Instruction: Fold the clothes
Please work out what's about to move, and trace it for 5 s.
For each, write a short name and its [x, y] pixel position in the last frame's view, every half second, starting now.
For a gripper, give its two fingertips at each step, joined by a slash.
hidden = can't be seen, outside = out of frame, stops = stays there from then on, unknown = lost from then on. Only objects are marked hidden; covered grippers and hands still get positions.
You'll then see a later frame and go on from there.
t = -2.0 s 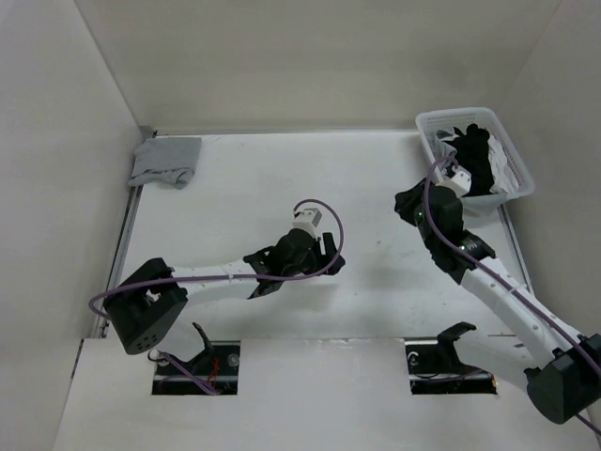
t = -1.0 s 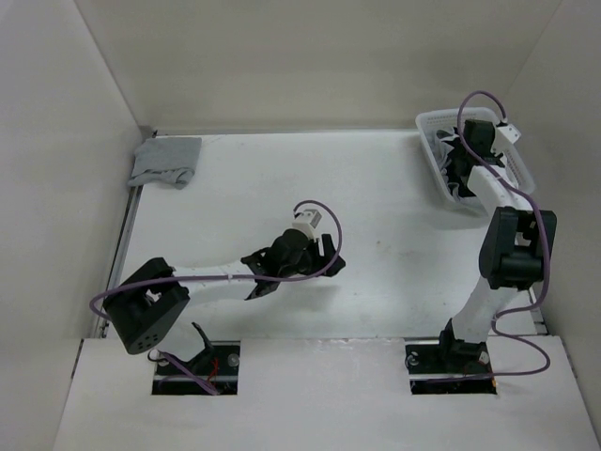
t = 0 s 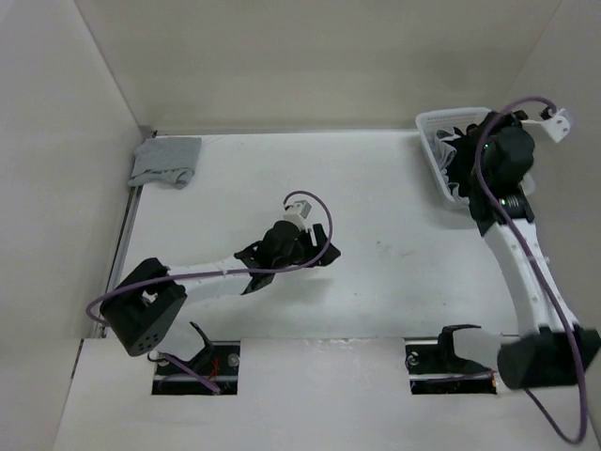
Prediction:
black tank top: [472, 155] [471, 158] [470, 160] [470, 160] [461, 156] [396, 198] [321, 248] [295, 257] [301, 239] [307, 221] [310, 212]
robot's left gripper: [322, 250]/[339, 250] [297, 225]/[312, 220] [301, 237]/[316, 233] [301, 240]/[316, 235] [301, 236]/[315, 231] [259, 210]/[271, 201] [249, 232]/[263, 222] [240, 266]/[257, 258] [248, 265]/[252, 264] [248, 234]/[250, 232] [244, 222]/[253, 216]
robot's right gripper: [494, 112]/[494, 112] [486, 75]/[488, 76] [483, 157]/[497, 172] [476, 161]/[476, 161] [496, 89]/[496, 89] [438, 80]/[438, 80] [300, 139]/[311, 144] [315, 241]/[322, 241] [332, 276]/[334, 276] [351, 217]/[351, 217] [362, 209]/[369, 211]

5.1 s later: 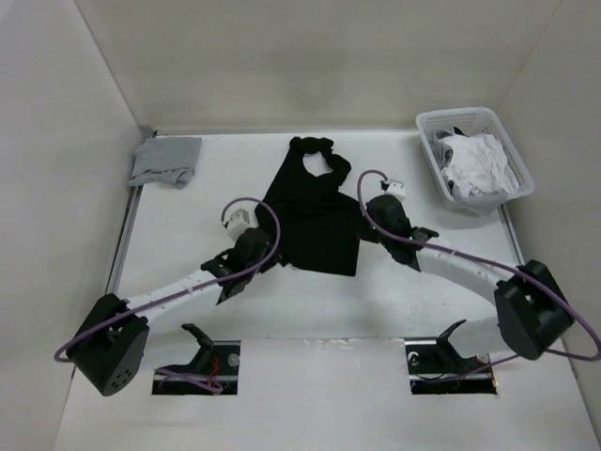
black tank top: [310, 212] [310, 212] [307, 215] [306, 216] [304, 216] [307, 211] [321, 219] [301, 239] [278, 81] [288, 186] [289, 258]
robot's left gripper: [275, 256]/[281, 252] [283, 264]/[287, 260] [272, 259]/[273, 257] [265, 259]/[266, 257] [261, 260]/[262, 258] [254, 245]/[256, 243] [162, 146]/[163, 145] [210, 138]/[212, 136] [184, 54]/[186, 52] [203, 159]/[205, 157] [216, 268]/[217, 266]
robot's right gripper: [357, 226]/[357, 226] [351, 271]/[356, 272] [344, 271]/[354, 273] [335, 282]/[344, 283] [337, 284]/[346, 286] [356, 253]/[356, 253] [459, 163]/[459, 163] [381, 119]/[381, 119] [372, 25]/[372, 25] [380, 141]/[380, 141] [358, 312]/[358, 312]

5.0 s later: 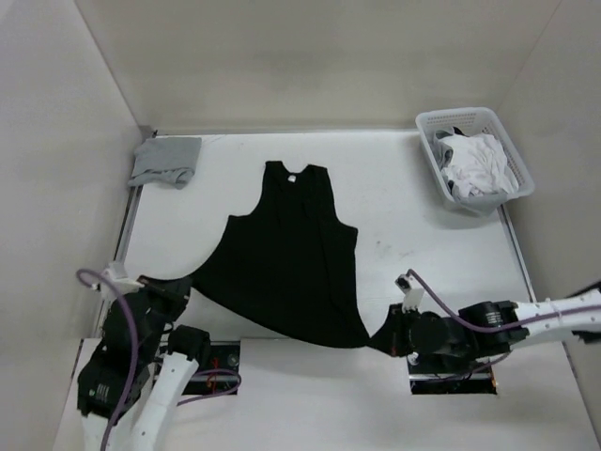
black tank top: [289, 261] [292, 263] [287, 247] [285, 221] [286, 213] [287, 213] [287, 213] [288, 215] [287, 226] [278, 277] [285, 300]
robot's left gripper: [187, 279]/[189, 277] [204, 232]/[206, 230] [217, 192]/[219, 190] [216, 164]/[217, 162] [212, 175]/[221, 162] [204, 246]/[213, 235] [206, 243]/[212, 233] [215, 239]/[216, 237] [201, 219]/[203, 217] [152, 207]/[154, 206] [213, 229]/[215, 227]
robot's right gripper: [366, 342]/[366, 342] [381, 251]/[381, 251] [357, 201]/[357, 201] [358, 175]/[358, 175] [359, 167]/[369, 173] [347, 253]/[356, 255] [344, 255]/[353, 258] [346, 257]/[346, 257] [354, 245]/[354, 245] [379, 272]/[379, 272] [383, 240]/[383, 240]

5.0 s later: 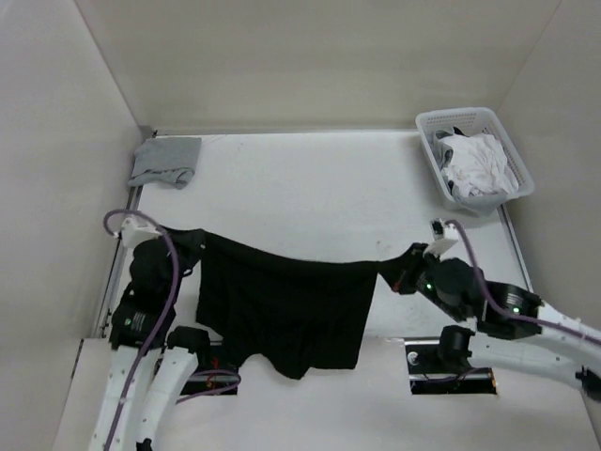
black tank top: [284, 305] [299, 255] [300, 233] [299, 249] [298, 256] [299, 256] [299, 256] [299, 256] [299, 256] [318, 260] [298, 256]
robot's left gripper: [200, 230]/[202, 228] [236, 199]/[237, 197] [227, 192]/[228, 190] [213, 232]/[214, 230] [215, 264]/[216, 262] [213, 251]/[220, 243] [274, 266]/[280, 262] [264, 246]/[272, 240] [267, 238]/[274, 233] [264, 227]/[271, 223] [232, 213]/[239, 208]
robot's right gripper: [374, 262]/[374, 262] [370, 201]/[370, 201] [375, 198]/[375, 198] [370, 239]/[370, 239] [375, 272]/[375, 272] [372, 260]/[373, 260] [362, 270]/[362, 270] [365, 256]/[375, 261] [355, 256]/[355, 256] [370, 249]/[370, 249] [288, 232]/[288, 232]

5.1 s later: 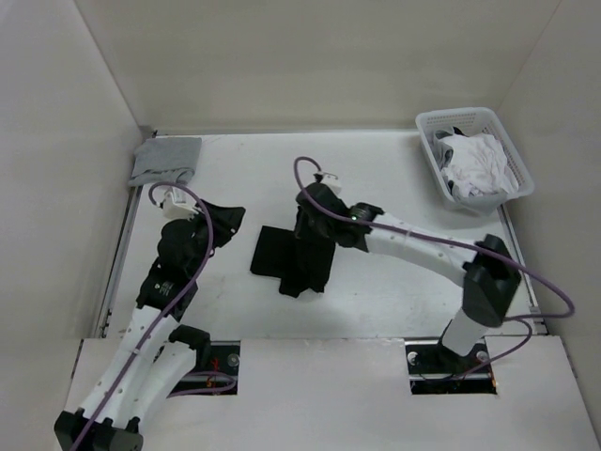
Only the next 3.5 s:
black tank top: [296, 256] [279, 259] [277, 259] [279, 259] [285, 256] [304, 235] [250, 137] [174, 153]
robot's left gripper: [235, 213]/[242, 208] [225, 214]/[231, 208] [251, 235]/[258, 230] [238, 263]/[251, 252] [243, 263]/[256, 253] [284, 201]/[286, 199] [212, 122]/[214, 120] [163, 204]/[168, 187]
robot's right gripper: [297, 231]/[297, 231] [252, 250]/[258, 251] [278, 250]/[278, 250] [309, 265]/[309, 265] [317, 261]/[323, 261] [340, 240]/[345, 241] [352, 235]/[359, 236] [342, 244]/[351, 246]

